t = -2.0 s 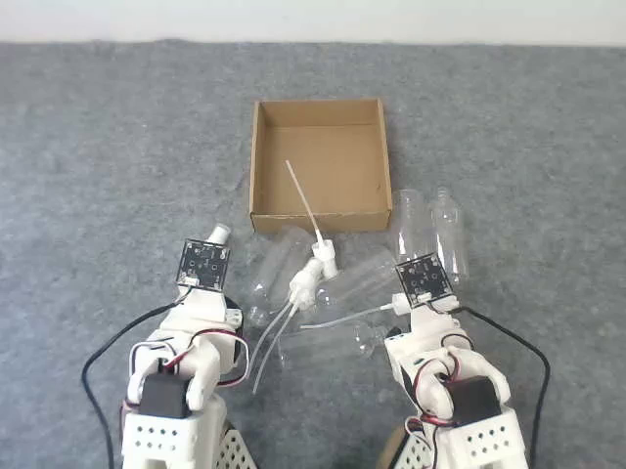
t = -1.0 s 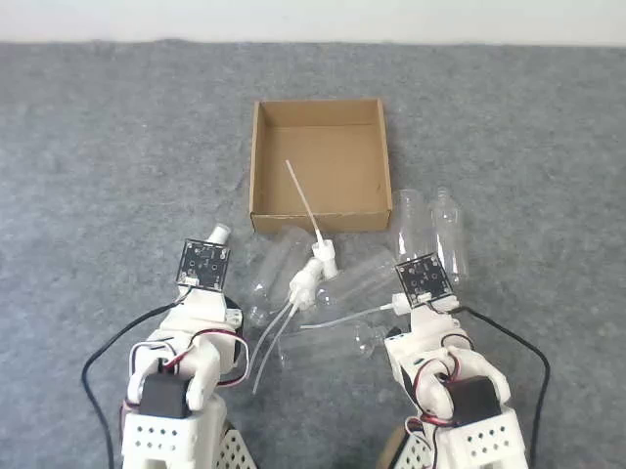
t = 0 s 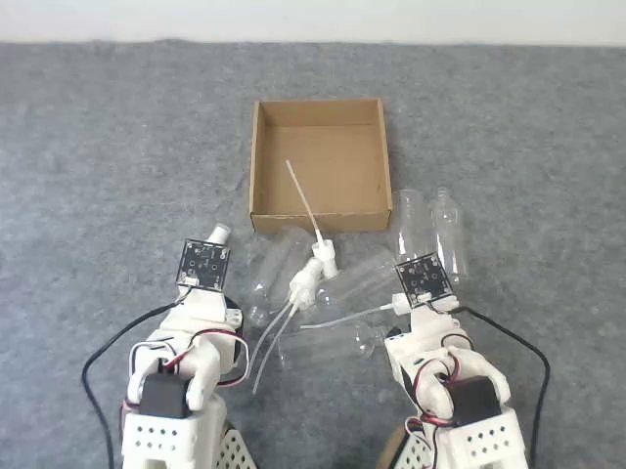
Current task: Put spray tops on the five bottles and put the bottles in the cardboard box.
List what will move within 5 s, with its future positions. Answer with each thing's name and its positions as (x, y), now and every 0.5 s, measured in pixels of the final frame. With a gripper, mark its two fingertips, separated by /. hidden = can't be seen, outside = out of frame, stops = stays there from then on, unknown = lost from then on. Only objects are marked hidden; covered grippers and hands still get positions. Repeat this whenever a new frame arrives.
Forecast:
right gripper: (409, 288)/(420, 285) (409, 288)/(420, 285) (409, 288)/(420, 285) (409, 288)/(420, 285) (409, 288)/(420, 285) (412, 288)/(424, 285) (438, 284)/(464, 283) (458, 272)/(494, 271) (463, 257)/(502, 254) (460, 242)/(500, 238) (445, 229)/(484, 224)

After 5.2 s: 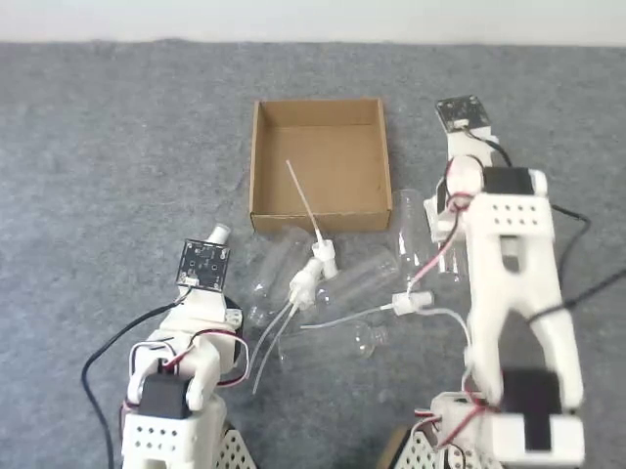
clear plastic bottle: (448, 237) (448, 237) (448, 237) (448, 237) (450, 237) (452, 239) (454, 240) (451, 246) (447, 254) (437, 268) (420, 271)
right gripper: (439, 224)/(477, 218) (433, 221)/(470, 216) (431, 211)/(468, 207) (430, 209)/(468, 205) (432, 222)/(471, 218) (432, 237)/(473, 231) (431, 252)/(474, 244) (427, 256)/(472, 247) (423, 257)/(469, 248) (412, 261)/(462, 250) (392, 261)/(443, 249)

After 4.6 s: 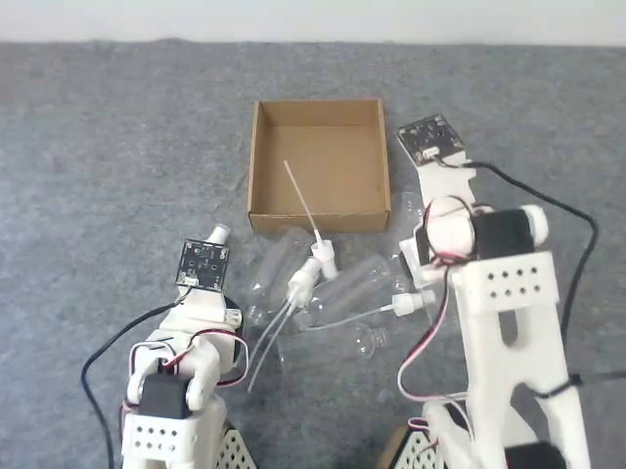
clear plastic bottle: (435, 271) (417, 272) (415, 272) (414, 273) (414, 275) (421, 273) stops
left gripper: (203, 280)/(214, 282) (203, 280)/(214, 282) (194, 267)/(203, 270) (176, 253)/(184, 256) (137, 235)/(145, 237) (144, 229)/(157, 231) (165, 237)/(190, 243) (180, 237)/(209, 247) (192, 236)/(221, 245) (200, 236)/(228, 246) (202, 234)/(223, 243)
right gripper: (411, 262)/(461, 250) (387, 261)/(439, 249) (384, 259)/(437, 246) (380, 258)/(435, 245) (381, 260)/(436, 247) (385, 256)/(441, 244) stops

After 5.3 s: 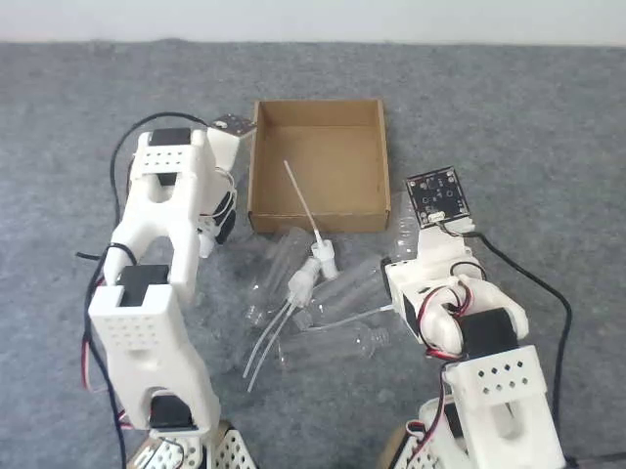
clear plastic bottle: (421, 274) (421, 274) (420, 276) (403, 275) (402, 272) (386, 270) (376, 264) (353, 273) (345, 278) stops
white spray top with tube: (197, 259) (191, 254) (184, 238) hidden (170, 203) (182, 176) (181, 174) (213, 177) (234, 183) (259, 191) (273, 200)
left gripper: (200, 231)/(220, 240) (196, 224)/(217, 233) (187, 205)/(208, 212) (177, 187)/(200, 191) (162, 150)/(189, 151) (166, 130)/(200, 128) (150, 126)/(187, 122) (175, 132)/(215, 128) (191, 138)/(232, 137) (215, 145)/(257, 147) (234, 150)/(273, 155)
right gripper: (385, 258)/(441, 246) (385, 258)/(441, 246) (386, 253)/(441, 242) (371, 259)/(424, 242) (370, 256)/(422, 236) (353, 257)/(402, 235) (343, 250)/(391, 227) (315, 265)/(363, 236) (310, 273)/(352, 242) (308, 275)/(347, 239) (307, 274)/(345, 237)

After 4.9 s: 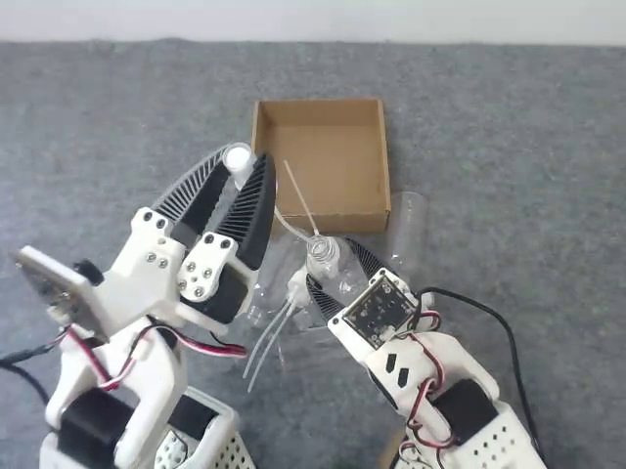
clear plastic bottle: (340, 278) (340, 278) (340, 278) (345, 276) (350, 274) (353, 272) (354, 271) (355, 271) (359, 271) stops
white spray top with tube: (268, 196) (292, 213) (313, 221) (322, 229) (332, 236) (337, 241) (339, 243) (342, 245) (345, 244) (350, 246) (352, 246)
left gripper: (228, 147)/(267, 151) (259, 162)/(297, 167) (287, 171)/(322, 178) (299, 180)/(332, 188) (311, 190)/(342, 199) (318, 195)/(348, 205) (321, 197)/(351, 208) (328, 199)/(356, 210) (329, 201)/(360, 212) (332, 215)/(374, 239) (329, 210)/(375, 237)
right gripper: (307, 274)/(345, 237) (307, 274)/(345, 237) (307, 274)/(345, 237) (311, 273)/(351, 236) (315, 272)/(357, 234) (317, 271)/(360, 232) (318, 270)/(361, 230) (319, 270)/(361, 229) (324, 268)/(364, 229) stops

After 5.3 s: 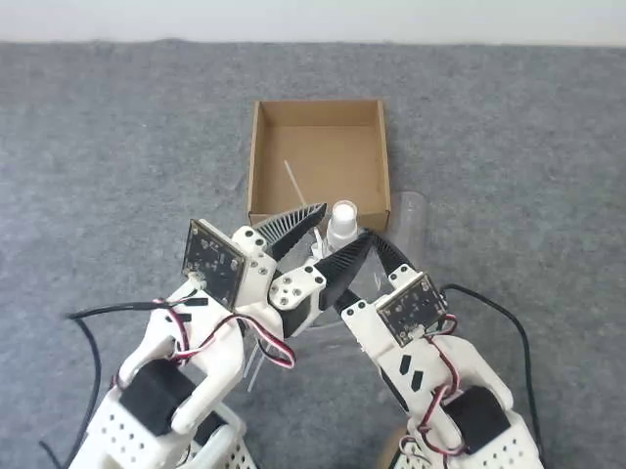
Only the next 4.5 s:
clear plastic bottle: (363, 272) (361, 271) (367, 267) (373, 265) (378, 261) (384, 257) (376, 260) (366, 264) (350, 271) (334, 277)
white spray top with tube: (352, 245) (348, 242) (356, 232) (362, 223) (369, 219) (379, 215) (371, 220) (359, 225) (333, 231) (307, 236)
left gripper: (327, 203)/(373, 232) (326, 205)/(353, 217) (337, 217)/(355, 225) (348, 226)/(357, 233) (326, 221)/(345, 232) (266, 207)/(306, 221) (237, 194)/(275, 201) (214, 185)/(251, 185) stops
right gripper: (327, 269)/(368, 229) (326, 269)/(367, 230) (331, 258)/(375, 224) (336, 249)/(381, 219) (341, 244)/(388, 216) (347, 234)/(399, 213) (339, 238)/(390, 216) (328, 245)/(379, 219) (310, 258)/(356, 227) (291, 271)/(332, 234)

